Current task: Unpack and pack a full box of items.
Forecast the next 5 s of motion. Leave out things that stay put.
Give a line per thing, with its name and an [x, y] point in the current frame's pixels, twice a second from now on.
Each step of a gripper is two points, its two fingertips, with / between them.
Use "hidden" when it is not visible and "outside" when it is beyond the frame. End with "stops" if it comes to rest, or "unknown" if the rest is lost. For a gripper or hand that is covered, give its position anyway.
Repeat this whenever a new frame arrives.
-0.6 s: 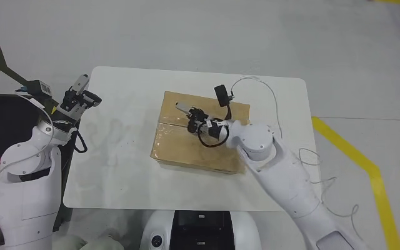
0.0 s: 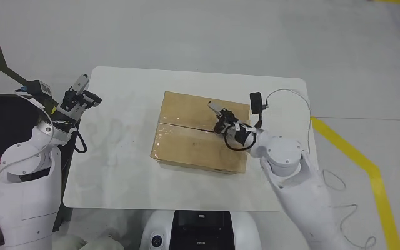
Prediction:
robot's right gripper: [210, 102]/[220, 127] [235, 105]/[240, 132] [256, 107]/[256, 135] [271, 108]/[267, 135] [278, 104]/[268, 124] [260, 102]/[254, 122] [257, 105]/[250, 127] [258, 107]/[251, 128] [275, 109]/[265, 129] [309, 113]/[289, 129] [314, 115]/[294, 130]

